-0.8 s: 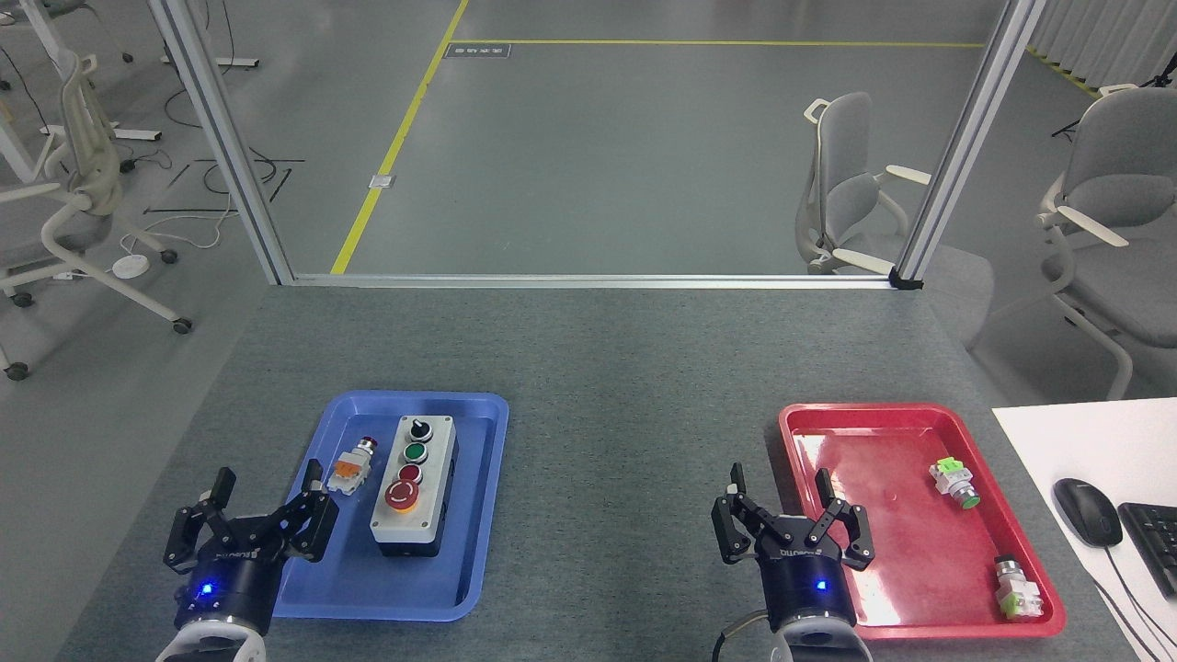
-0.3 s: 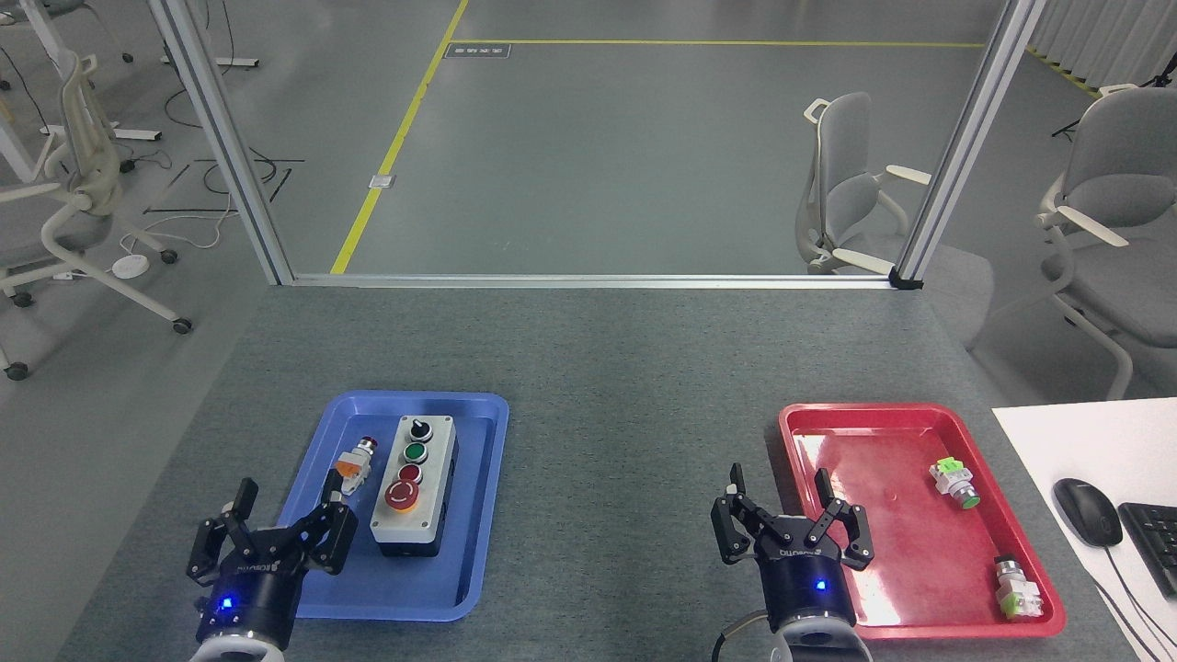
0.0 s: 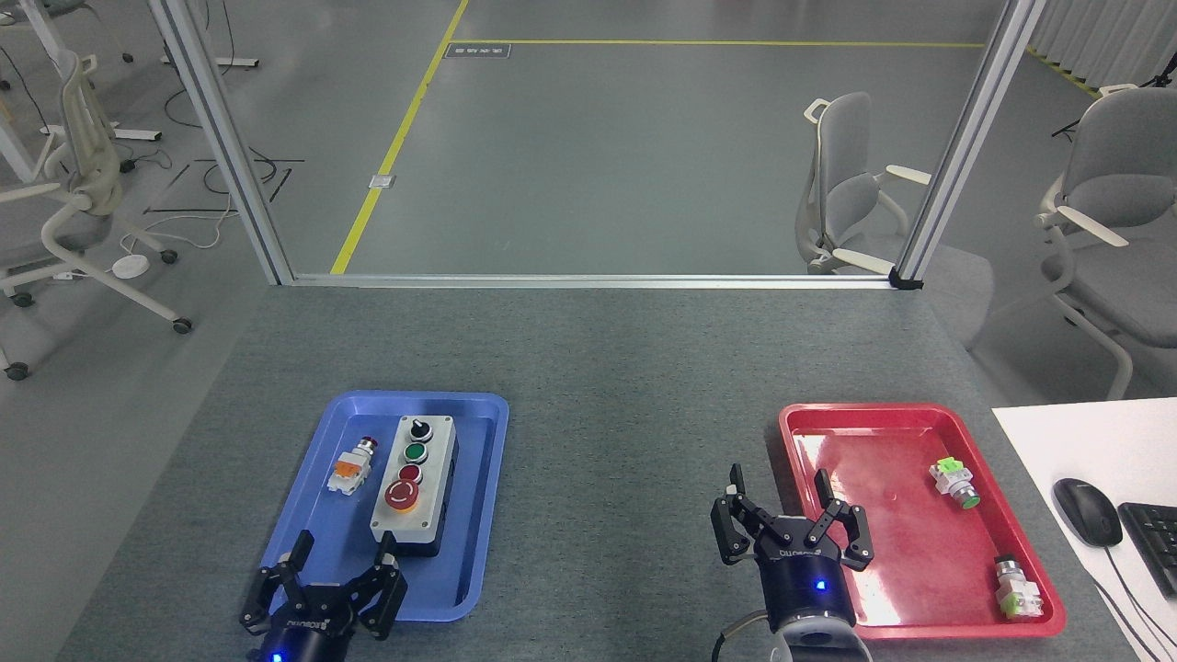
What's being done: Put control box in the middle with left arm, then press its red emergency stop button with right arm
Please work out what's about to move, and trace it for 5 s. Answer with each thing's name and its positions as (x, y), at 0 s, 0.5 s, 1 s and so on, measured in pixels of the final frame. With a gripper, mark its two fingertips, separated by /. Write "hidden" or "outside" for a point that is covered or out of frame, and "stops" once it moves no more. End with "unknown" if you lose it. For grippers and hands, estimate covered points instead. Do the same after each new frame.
grey control box with buttons: (414, 484) (414, 484) (414, 484) (414, 484) (414, 481) (406, 450) (424, 394) (561, 413) (640, 463) (658, 497) (652, 500)
robot's left gripper: (307, 531)/(382, 530) (361, 532)/(434, 532) (356, 527)/(428, 525) (363, 508)/(432, 503) (370, 492)/(433, 488) (413, 478)/(413, 478) (396, 399)/(396, 399) (570, 419)/(570, 419) (638, 482)/(638, 482) (647, 505)/(651, 507) (608, 498)/(669, 524)

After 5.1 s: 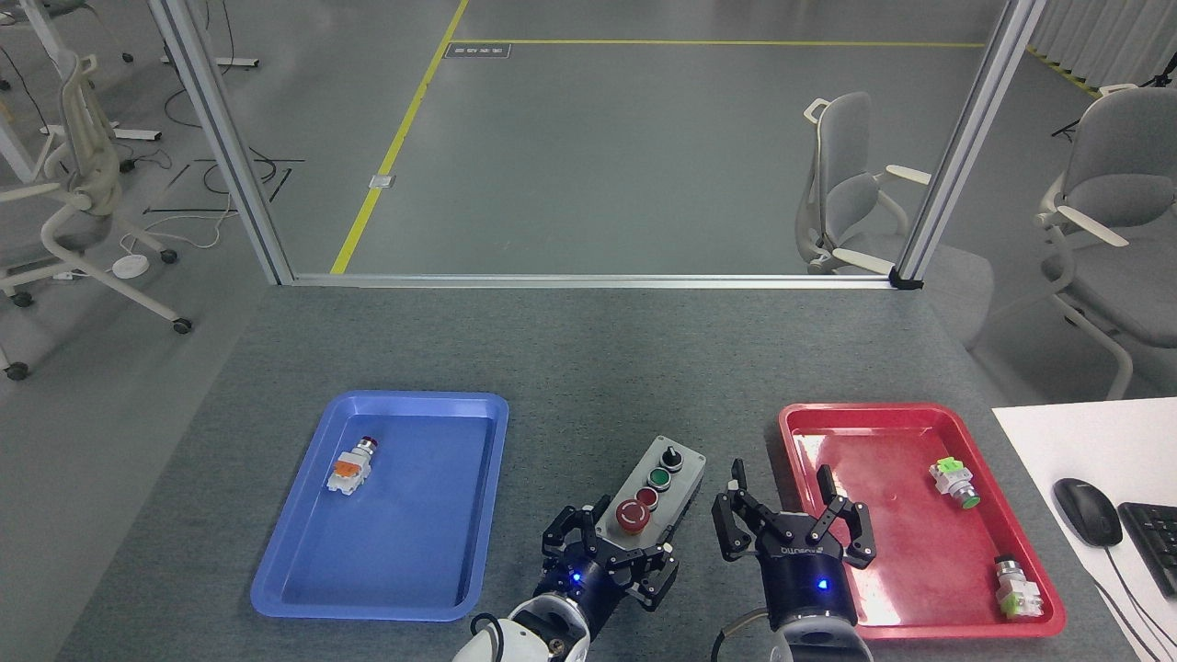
grey control box with buttons: (651, 500) (625, 493) stops
robot's left gripper: (608, 497)/(669, 523) (541, 488)/(602, 518) (364, 461)/(432, 477) (147, 391)/(227, 378) (167, 405)/(241, 378) (167, 397)/(243, 372) (180, 431)/(255, 406) (251, 465)/(321, 443) stops
robot's right gripper: (814, 465)/(737, 462) (813, 464)/(736, 461) (810, 466)/(734, 463) (782, 467)/(718, 465) (693, 453)/(693, 453) (645, 448)/(645, 448) (595, 455)/(595, 455) (580, 474)/(580, 474) (579, 467)/(579, 467) (740, 437)/(670, 437) (879, 479)/(802, 472)

